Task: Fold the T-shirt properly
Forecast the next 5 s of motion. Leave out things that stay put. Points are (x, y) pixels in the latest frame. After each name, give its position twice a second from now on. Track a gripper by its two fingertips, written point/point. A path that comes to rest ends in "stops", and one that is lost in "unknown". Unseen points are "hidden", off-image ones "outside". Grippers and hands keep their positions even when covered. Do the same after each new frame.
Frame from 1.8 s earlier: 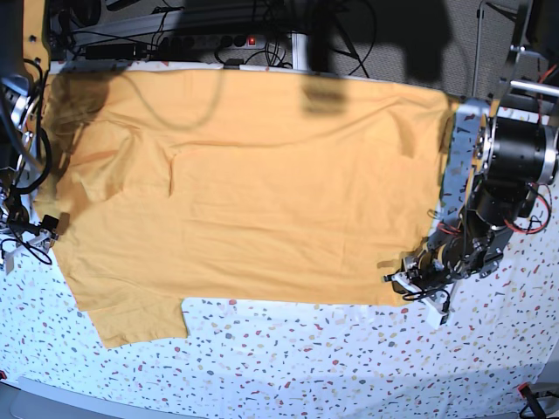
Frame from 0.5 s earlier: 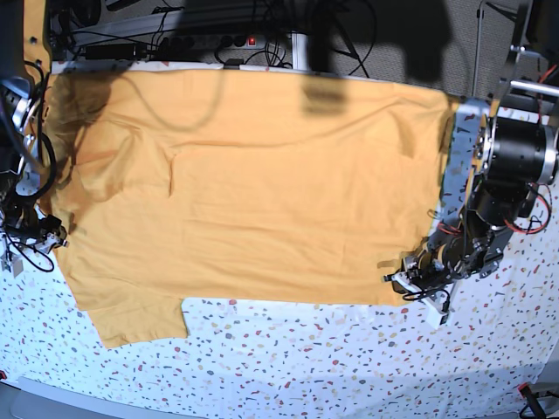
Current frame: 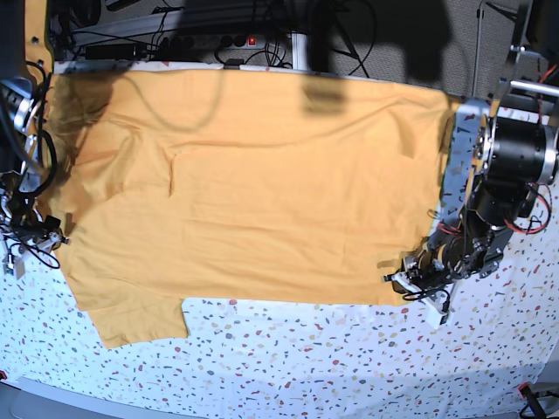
robot's left gripper: (398, 288)/(396, 288) (398, 288)/(396, 288) (398, 288)/(396, 288) (398, 288)/(396, 288) (398, 288)/(397, 288) (399, 300)/(398, 300) (397, 299)/(395, 299) (393, 304)/(391, 304) stops
robot's right gripper: (66, 252)/(53, 248) (89, 244)/(74, 247) (81, 247)/(81, 247) (92, 257)/(71, 259) (95, 250)/(95, 250) (93, 257)/(93, 257) (96, 263)/(95, 263) (109, 253)/(86, 255) (98, 248)/(98, 248) (95, 263)/(94, 263) (111, 260)/(110, 261)

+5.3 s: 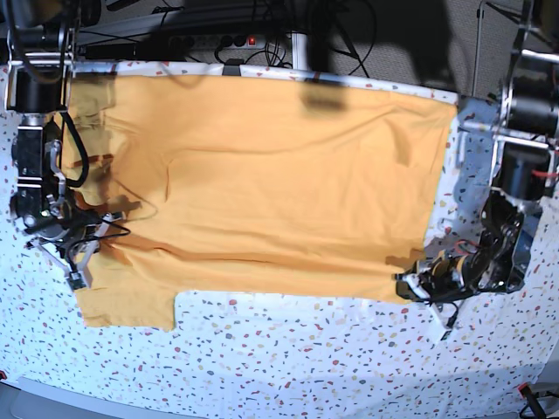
orange T-shirt: (245, 191) (246, 178) (247, 167) (248, 164) (249, 164) (248, 161) stops
robot's left gripper: (400, 291)/(399, 291) (412, 282)/(411, 282) (435, 248)/(434, 248) (434, 229)/(433, 229) (424, 242)/(423, 241) (434, 227)/(433, 227) (432, 203)/(431, 202) (442, 211)/(425, 201) (451, 216)/(432, 205) (419, 258)/(397, 246) (416, 259)/(394, 246)
robot's right gripper: (103, 253)/(102, 253) (88, 247)/(87, 247) (96, 217)/(95, 218) (112, 206)/(112, 206) (112, 206)/(112, 206) (111, 212)/(111, 212) (107, 201)/(106, 201) (120, 194)/(92, 206) (122, 262)/(92, 272) (99, 300)/(73, 297) (111, 268)/(99, 267)

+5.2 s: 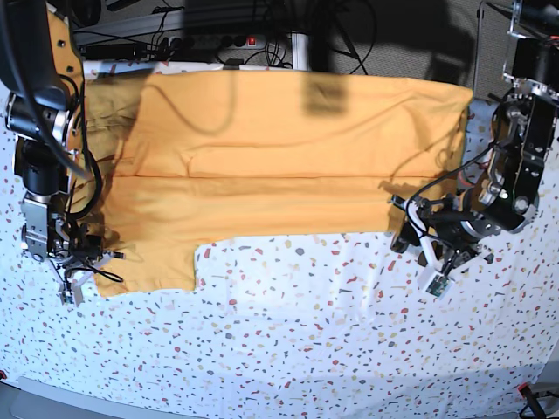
orange T-shirt: (248, 159) (251, 157) (257, 151) (259, 147) (262, 144) stops
robot's left gripper: (416, 259)/(394, 246) (416, 258)/(394, 245) (417, 258)/(394, 245) (416, 258)/(394, 245) (416, 258)/(394, 245) (419, 259)/(396, 246) (436, 255)/(415, 246) (432, 238)/(412, 230) (429, 231)/(428, 230) (430, 229)/(429, 228) (419, 185)/(418, 184)
robot's right gripper: (104, 267)/(104, 267) (136, 266)/(136, 266) (139, 184)/(139, 185) (114, 133)/(114, 133) (92, 116)/(92, 116) (89, 109)/(89, 109) (111, 112)/(93, 124) (111, 111)/(93, 123) (111, 111)/(93, 123) (108, 125)/(90, 137) (107, 125)/(90, 136)

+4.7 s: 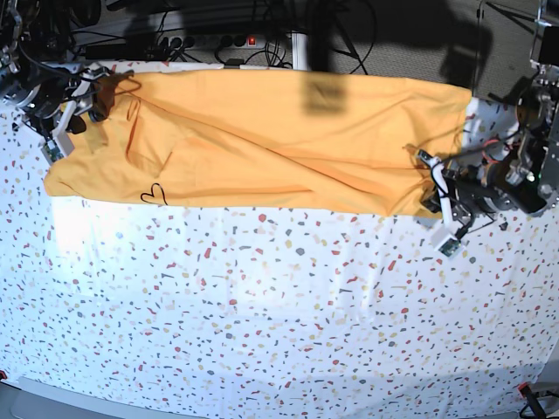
orange T-shirt: (260, 142) (261, 141) (262, 139) (263, 137) (260, 136) (259, 136) (259, 141) (259, 154) (259, 169) stops
robot's left gripper: (423, 202)/(423, 201) (442, 180)/(441, 179) (448, 160)/(447, 159) (465, 176)/(464, 175) (474, 165)/(453, 143) (469, 214)/(440, 199) (421, 174)/(395, 164) (414, 202)/(390, 193) (414, 227)/(391, 221) (432, 271)/(404, 261) (427, 212)/(400, 201)
robot's right gripper: (107, 124)/(90, 136) (107, 125)/(90, 136) (107, 124)/(90, 136) (107, 124)/(90, 136) (114, 156)/(96, 168) (129, 201)/(110, 210) (129, 179)/(112, 182) (125, 207)/(109, 208) (130, 235)/(115, 234) (130, 238)/(115, 236) (119, 239)/(102, 240)

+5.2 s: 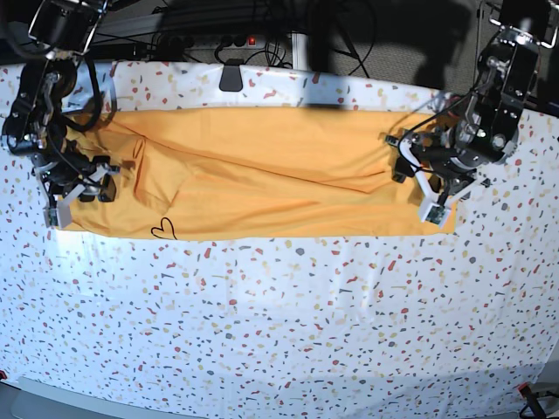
orange T-shirt: (259, 174) (252, 188) (265, 218) (261, 216) (258, 214) (259, 214) (258, 214) (254, 213) (249, 212) (246, 208) (248, 205)
robot's left gripper: (424, 192)/(396, 181) (403, 198)/(377, 189) (410, 223)/(385, 214) (417, 222)/(391, 213) (416, 229)/(390, 219) (414, 234)/(388, 224) (414, 234)/(388, 224) (420, 235)/(394, 224) (419, 235)/(393, 224) (462, 283)/(435, 270) (455, 264)/(427, 252)
robot's right gripper: (120, 212)/(103, 214) (127, 203)/(110, 205) (166, 238)/(150, 243) (119, 239)/(103, 242) (120, 270)/(103, 272) (170, 235)/(154, 245) (167, 234)/(166, 235) (179, 254)/(178, 254) (163, 141)/(162, 141) (140, 136)/(139, 137) (115, 144)/(115, 144)

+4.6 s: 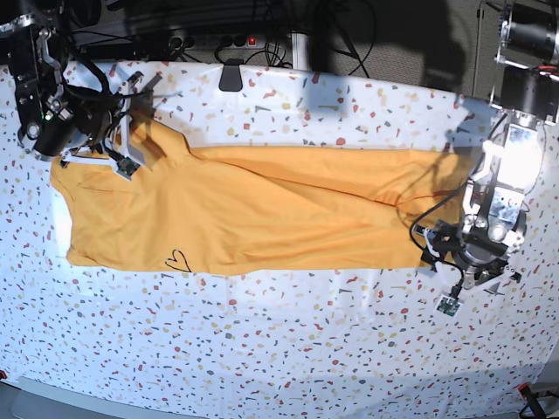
robot's left gripper: (464, 280)/(437, 267) (453, 259)/(426, 248) (442, 204)/(417, 189) stops
robot's right gripper: (134, 131)/(133, 131) (115, 151)/(115, 151) (133, 186)/(133, 186) (131, 241)/(131, 241) (158, 265)/(141, 278) (172, 263)/(155, 279) (164, 195)/(146, 209) (148, 195)/(129, 205) (134, 215)/(127, 218) (94, 256)/(94, 256) (159, 228)/(158, 229)

